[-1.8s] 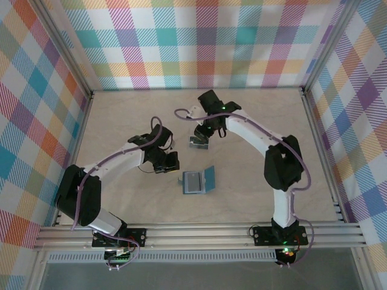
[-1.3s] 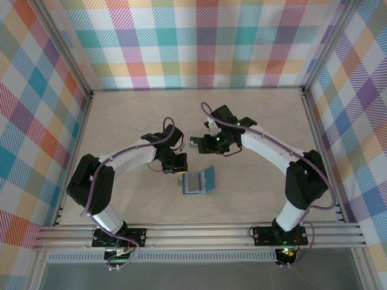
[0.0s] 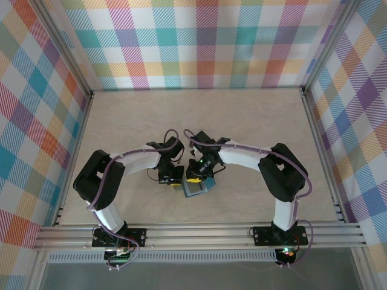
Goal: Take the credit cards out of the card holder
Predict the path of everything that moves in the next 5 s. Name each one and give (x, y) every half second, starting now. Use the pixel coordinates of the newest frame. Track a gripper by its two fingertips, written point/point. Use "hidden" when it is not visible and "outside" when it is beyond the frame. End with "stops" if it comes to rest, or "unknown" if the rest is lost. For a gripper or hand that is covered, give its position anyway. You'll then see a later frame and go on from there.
blue card holder: (199, 184) (200, 184) (200, 183) (203, 182) (205, 181) (208, 181) (209, 181) (209, 181) (209, 181) (210, 181) (206, 179)
black credit card: (193, 185) (193, 185) (194, 184) (197, 184) (199, 183) (202, 182) (202, 182) (203, 182) (203, 182) (203, 182) (198, 179)
robot's left gripper: (181, 183)/(181, 183) (181, 183)/(181, 183) (181, 183)/(181, 183) (181, 183)/(181, 183) (187, 177)/(187, 177) (190, 182)/(190, 182) (188, 187)/(188, 187) (188, 187)/(188, 187) (187, 186)/(187, 186) (187, 186)/(187, 186) (182, 177)/(183, 177)
robot's right gripper: (189, 178)/(192, 179) (189, 182)/(192, 182) (191, 178)/(200, 178) (197, 177)/(207, 176) (199, 178)/(208, 176) (199, 178)/(209, 177) (201, 178)/(212, 176) (205, 176)/(216, 174) (214, 174)/(224, 172) (222, 178)/(232, 176) (220, 180)/(229, 179)

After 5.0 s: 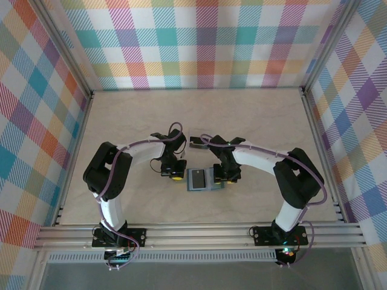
robot's left gripper: (183, 177)/(183, 177) (188, 169)/(188, 169) (191, 164)/(191, 164) (195, 169)/(195, 169) (194, 176)/(194, 176) stops
robot's right gripper: (220, 180)/(228, 180) (217, 182)/(223, 182) (216, 175)/(224, 175) (211, 166)/(218, 166) (200, 172)/(204, 173) (199, 175)/(204, 176) (200, 175)/(205, 175) (203, 174)/(208, 175) (200, 172)/(204, 173) (200, 172)/(205, 173) (203, 173)/(208, 174)

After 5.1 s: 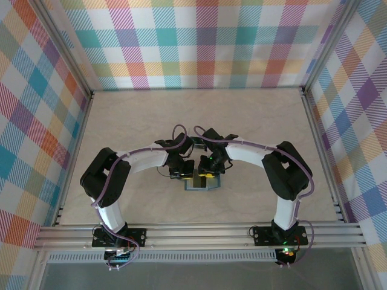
black credit card: (200, 178) (200, 178) (200, 178) (200, 178) (200, 178) (202, 176) (206, 171) (209, 157) (208, 139) (204, 133) (200, 139)
robot's left gripper: (193, 176)/(193, 176) (199, 175)/(199, 175) (197, 179)/(197, 179) (197, 179)/(197, 179) (197, 179)/(197, 179) (197, 179)/(197, 179) (197, 179)/(197, 179) (195, 174)/(195, 174) (181, 164)/(181, 164) (173, 165)/(174, 165) (172, 164)/(173, 164)
robot's right gripper: (202, 173)/(207, 173) (204, 170)/(209, 171) (204, 173)/(208, 174) (203, 174)/(207, 175) (203, 173)/(205, 174) (207, 172)/(208, 173) (212, 168)/(213, 168) (215, 155)/(215, 155) (213, 133)/(213, 132) (206, 129)/(206, 128) (202, 133)/(202, 133)

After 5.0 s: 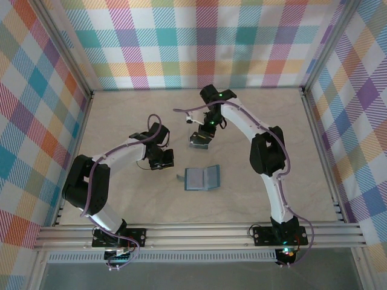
robot's left gripper: (172, 164)/(173, 164) (172, 165)/(173, 165) (172, 165)/(173, 165) (184, 158)/(185, 158) (188, 172)/(188, 172) (184, 179)/(184, 179) stops
robot's right gripper: (202, 134)/(202, 134) (204, 141)/(204, 140) (203, 141)/(204, 136) (205, 138)/(209, 134) (206, 149)/(210, 148) (200, 158)/(204, 159) (189, 172)/(194, 173) (189, 176)/(195, 178) (196, 177)/(207, 177) (206, 177)/(217, 175) (214, 176)/(225, 174)

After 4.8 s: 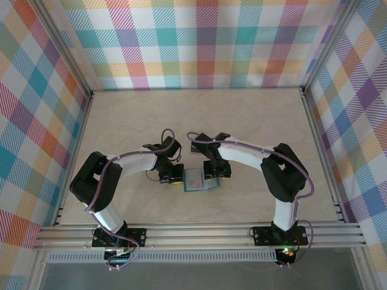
robot's left gripper: (183, 180)/(183, 180) (185, 176)/(185, 176) (191, 177)/(191, 177) (191, 177)/(191, 177) (190, 177)/(191, 177) (190, 177)/(191, 177) (190, 177)/(191, 177) (190, 177)/(190, 177) (190, 177)/(190, 177) (194, 180)/(194, 180) (193, 180)/(194, 180)
robot's right gripper: (212, 176)/(224, 175) (213, 174)/(223, 172) (196, 167)/(201, 168) (196, 175)/(200, 176) (197, 175)/(202, 175) (198, 175)/(203, 176) (196, 175)/(200, 175) (199, 175)/(204, 176) (199, 170)/(204, 171) (202, 175)/(207, 176) (201, 177)/(204, 178)

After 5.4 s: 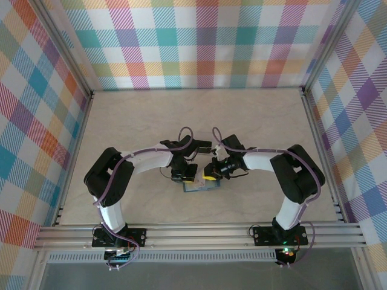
pale pink credit card: (200, 178) (206, 166) (209, 142) (207, 129) (205, 133) (203, 136) stops
robot's left gripper: (193, 180)/(193, 180) (189, 175)/(190, 175) (183, 166)/(183, 166) (180, 168)/(180, 168) stops
robot's right gripper: (204, 175)/(205, 175) (210, 162)/(211, 163) (212, 139)/(213, 139) (212, 126)/(212, 126) (206, 131)/(207, 131) (205, 135)/(205, 131) (203, 131)/(204, 126) (202, 130)/(203, 125) (200, 125)/(202, 122) (197, 130)/(199, 127) (196, 129)/(198, 126)

